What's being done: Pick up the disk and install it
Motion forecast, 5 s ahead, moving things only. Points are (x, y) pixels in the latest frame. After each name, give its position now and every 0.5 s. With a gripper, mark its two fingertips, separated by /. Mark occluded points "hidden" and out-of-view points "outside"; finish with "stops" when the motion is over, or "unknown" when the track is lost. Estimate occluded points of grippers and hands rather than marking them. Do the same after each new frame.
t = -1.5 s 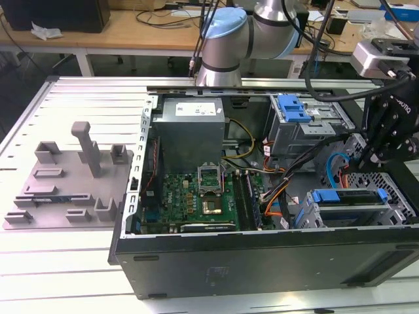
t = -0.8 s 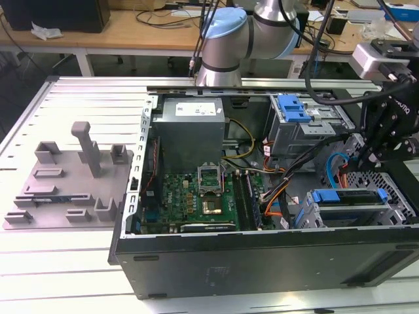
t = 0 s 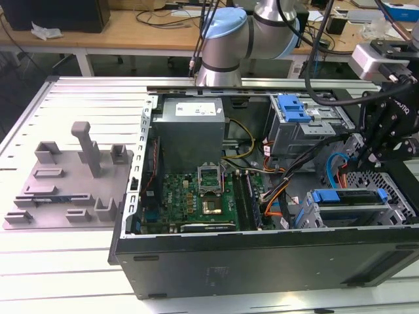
red and orange power cable: (342, 177) (344, 177) (347, 177) (349, 177) stops
gripper: (364, 159)/(366, 162) (365, 160)/(367, 163) (368, 164)/(370, 167) (369, 166)/(371, 169) (370, 167)/(372, 170) (370, 167)/(372, 171) (370, 168)/(372, 171) (371, 169)/(373, 172) (371, 170)/(373, 173) stops

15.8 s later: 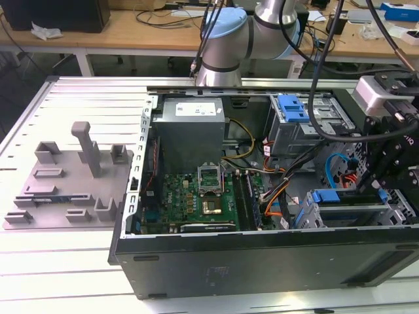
gripper: (368, 182)/(370, 185) (368, 183)/(369, 186) (367, 180)/(371, 187) (371, 171)/(378, 182) (378, 162)/(385, 173) (379, 161)/(386, 171) (379, 161)/(386, 171) (379, 161)/(386, 171) (378, 158)/(385, 168) (377, 154)/(384, 164) (372, 146)/(380, 155)

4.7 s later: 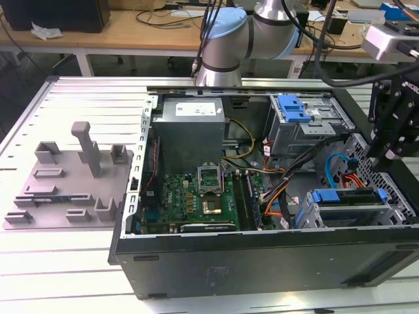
gripper: (375, 150)/(382, 159) (372, 146)/(380, 154) (373, 147)/(381, 155) (372, 147)/(381, 154) (366, 148)/(374, 155) (362, 151)/(370, 158) (361, 151)/(369, 158) (358, 153)/(366, 159) (355, 151)/(362, 157) stops

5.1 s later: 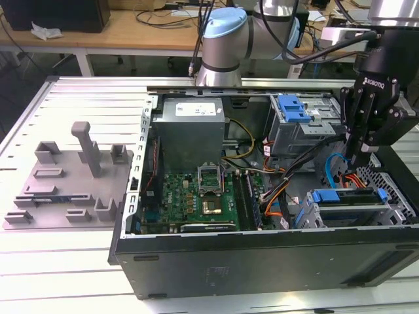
gripper: (355, 154)/(362, 160) (354, 155)/(362, 161) (354, 156)/(361, 162) (353, 156)/(360, 162) (352, 157)/(360, 163) (351, 158)/(358, 164) (354, 163)/(356, 165) (356, 166)/(358, 169) stops

